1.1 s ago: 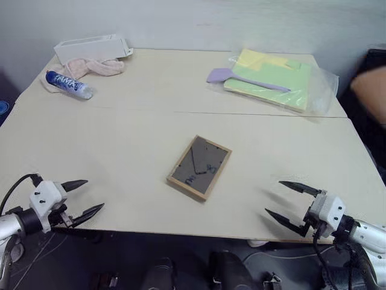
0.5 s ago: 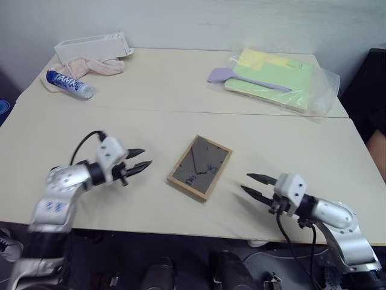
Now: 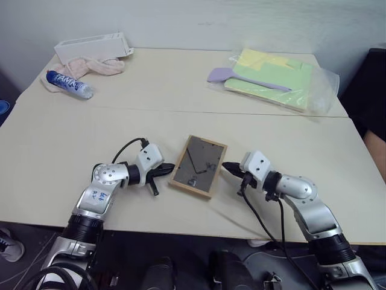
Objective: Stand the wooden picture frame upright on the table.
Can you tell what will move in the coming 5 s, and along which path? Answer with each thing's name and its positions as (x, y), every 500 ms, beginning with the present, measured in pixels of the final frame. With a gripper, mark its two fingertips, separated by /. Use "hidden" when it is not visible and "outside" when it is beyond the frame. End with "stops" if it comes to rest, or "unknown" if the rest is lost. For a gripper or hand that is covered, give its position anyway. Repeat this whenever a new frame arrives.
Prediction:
wooden picture frame: (198, 166) (200, 169) (202, 168) (203, 168) (203, 161) (198, 148) (202, 147) (207, 145) (205, 150) (203, 160) (207, 161)
left gripper: (175, 165)/(174, 167) (173, 175)/(173, 177) (177, 182)/(175, 184) (190, 179)/(185, 182) (187, 172)/(183, 175) (180, 161)/(178, 164) (182, 162)/(179, 166) (183, 163)/(180, 167) (181, 163)/(178, 167) (179, 164)/(176, 170) (183, 162)/(180, 169)
right gripper: (222, 163)/(222, 165) (223, 166)/(223, 167) (225, 181)/(225, 183) (223, 181)/(223, 183) (233, 170)/(230, 177) (241, 153)/(234, 170) (228, 151)/(220, 171) (214, 149)/(206, 172) (227, 141)/(222, 173) (241, 133)/(234, 166) (227, 141)/(225, 160)

